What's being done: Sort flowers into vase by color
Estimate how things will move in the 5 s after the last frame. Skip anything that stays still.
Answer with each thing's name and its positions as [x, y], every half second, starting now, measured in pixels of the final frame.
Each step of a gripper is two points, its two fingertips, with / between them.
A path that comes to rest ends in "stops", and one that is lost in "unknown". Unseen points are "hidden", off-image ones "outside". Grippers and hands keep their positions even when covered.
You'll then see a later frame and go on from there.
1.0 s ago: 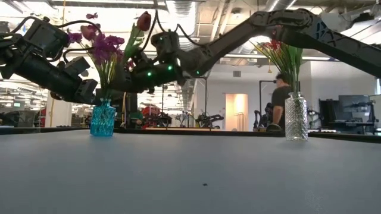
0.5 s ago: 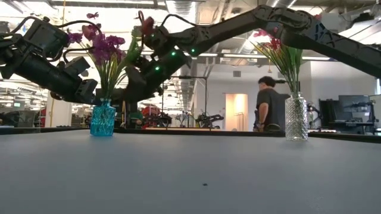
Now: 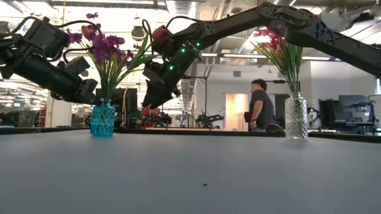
red tulip: [132, 68] [129, 70] [126, 72] stops
blue glass vase: [103, 119] [100, 119] [97, 119] stops
robot's left gripper: [99, 108]/[100, 108] [99, 108]/[100, 108] [90, 97]/[94, 97] [99, 82]/[100, 79] [92, 65]/[89, 56] [68, 7]/outside outside outside outside [73, 11]/[61, 2] [69, 14]/[57, 6]
robot's right gripper: [143, 105]/[150, 108] [168, 81]/[176, 80] [181, 63]/[188, 63] [182, 65]/[189, 64] [195, 49]/[201, 50] [204, 38]/[208, 39] [242, 40]/[244, 44] [272, 58]/[271, 58] [276, 78]/[276, 78] [287, 109]/[287, 110] [285, 85]/[285, 85]

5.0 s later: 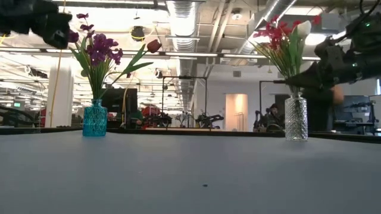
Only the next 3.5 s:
robot's left gripper: [69, 14]/[57, 6] [75, 45]/[65, 39] [72, 46]/[61, 40] stops

